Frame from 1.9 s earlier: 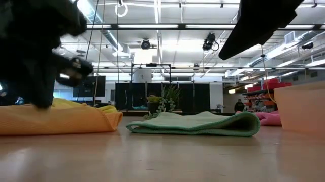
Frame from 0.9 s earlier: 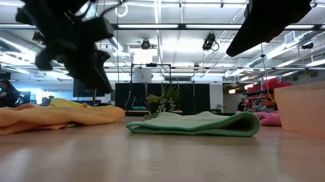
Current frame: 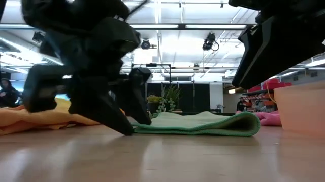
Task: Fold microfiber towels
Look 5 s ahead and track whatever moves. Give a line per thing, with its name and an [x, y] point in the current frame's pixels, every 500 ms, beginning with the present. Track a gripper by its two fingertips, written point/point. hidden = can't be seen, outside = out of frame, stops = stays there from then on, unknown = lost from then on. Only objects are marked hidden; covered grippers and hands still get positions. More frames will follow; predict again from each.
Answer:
green microfiber towel: [194, 124] [189, 124] [187, 124] [188, 125] [189, 125] [184, 119] [170, 105] [156, 103] [142, 109] [150, 116] [151, 119]
robot's left gripper: [144, 131]/[127, 139] [127, 142]/[116, 146] [120, 146]/[108, 150] [117, 148]/[104, 151] [116, 148]/[103, 152] [114, 152]/[109, 153] [107, 118]/[106, 118] outside [112, 72]/[111, 72] [136, 99]/[136, 99] [136, 103]/[136, 103]
robot's right gripper: [243, 88]/[236, 86] [246, 101]/[235, 99] [232, 110]/[223, 108] [251, 128]/[240, 127] [257, 137]/[245, 134] [252, 138]/[250, 138] [239, 115]/[239, 115] outside [199, 66]/[199, 66] [214, 105]/[214, 105] [208, 107]/[209, 107]

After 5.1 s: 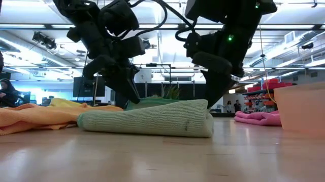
green microfiber towel: [151, 119] [151, 120] [151, 120] [153, 120] [154, 120] [154, 120] [157, 121] [158, 121] [161, 121] [167, 120] [168, 119]
robot's left gripper: [136, 103]/[136, 103] [140, 84]/[137, 84] [134, 112]/[134, 112] [138, 121]/[138, 121] [142, 97]/[142, 97] [138, 123]/[137, 123] [145, 113]/[145, 113] [139, 107]/[139, 107] [117, 100]/[117, 99] [113, 105]/[113, 105] [140, 113]/[140, 113]
robot's right gripper: [208, 107]/[209, 107] [208, 95]/[213, 94] [185, 96]/[185, 96] [201, 120]/[201, 120] [189, 82]/[189, 82] [180, 109]/[180, 109] [182, 77]/[182, 77] [191, 97]/[191, 97] [197, 124]/[197, 124] [193, 117]/[193, 117] [201, 98]/[201, 98]

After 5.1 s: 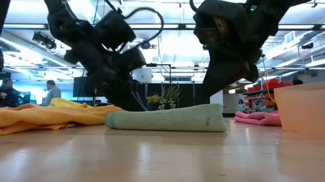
green microfiber towel: [168, 119] [169, 121] [170, 121] [170, 121] [170, 121] [170, 121] [170, 121] [181, 120] [192, 120] [207, 115] [235, 98]
robot's left gripper: [144, 118]/[144, 118] [145, 118]/[144, 118] [136, 103]/[135, 103] [134, 109]/[133, 109] [138, 98]/[138, 98] [127, 80]/[123, 78] [123, 69]/[120, 66] [121, 67]/[117, 65] [120, 67]/[117, 65] [119, 69]/[117, 67] [119, 70]/[116, 68]
robot's right gripper: [203, 97]/[203, 97] [215, 122]/[215, 122] [210, 104]/[210, 104] [213, 115]/[214, 115] [218, 108]/[218, 108] [215, 104]/[222, 104] [205, 105]/[226, 110] [198, 119]/[219, 127] [208, 123]/[209, 123] [224, 102]/[224, 102] [236, 77]/[237, 77]

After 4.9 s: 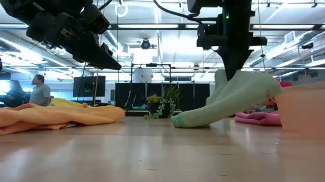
green microfiber towel: [234, 99] [242, 95] [257, 93] [264, 92] [275, 95] [282, 101] [278, 107] [276, 110] [276, 111] [276, 111] [276, 105]
robot's right gripper: [233, 80]/[233, 80] [239, 78]/[239, 77] [246, 74]/[246, 74] [246, 55]/[247, 55] [263, 70]/[264, 70] [274, 90]/[275, 89] [267, 74]/[273, 69] [249, 83]/[254, 81] [259, 104]/[258, 98] [257, 113]/[257, 108] [265, 99]/[265, 99]

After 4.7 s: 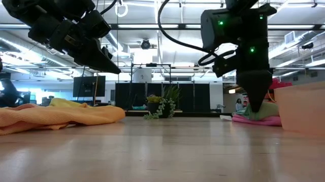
green microfiber towel: [276, 111] [277, 101] [283, 97] [286, 98] [281, 111] [280, 111] [279, 111] [277, 110] [275, 109] stops
robot's right gripper: [256, 111]/[256, 109] [272, 87]/[272, 86] [288, 78]/[288, 78] [293, 75]/[293, 75] [288, 96]/[287, 96] [291, 95]/[289, 95] [274, 79]/[274, 79] [266, 121]/[266, 121] [243, 111]/[243, 111] [246, 106]/[246, 106] [262, 99]/[262, 99]

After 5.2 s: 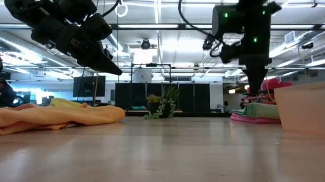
orange microfiber towel: [55, 117] [55, 117] [55, 117] [55, 117] [55, 117] [55, 117] [83, 105] [140, 82] [142, 95] [132, 110] [123, 114]
robot's left gripper: [120, 74]/[119, 74] [119, 76]/[118, 76] [117, 78]/[117, 78] [100, 80]/[99, 80] [102, 88]/[101, 87] [117, 108]/[114, 105] [120, 103]/[120, 102] [148, 7]/[148, 7] [135, 79]/[135, 79] [115, 108]/[115, 108] [93, 112]/[91, 112]
robot's right gripper: [254, 96]/[254, 96] [262, 115]/[262, 115] [275, 92]/[275, 92] [248, 96]/[249, 96] [213, 67]/[214, 68] [210, 73]/[211, 73] [217, 77]/[218, 77] [222, 70]/[223, 70] [205, 68]/[203, 68] [185, 116]/[183, 108] [185, 115]/[185, 111]

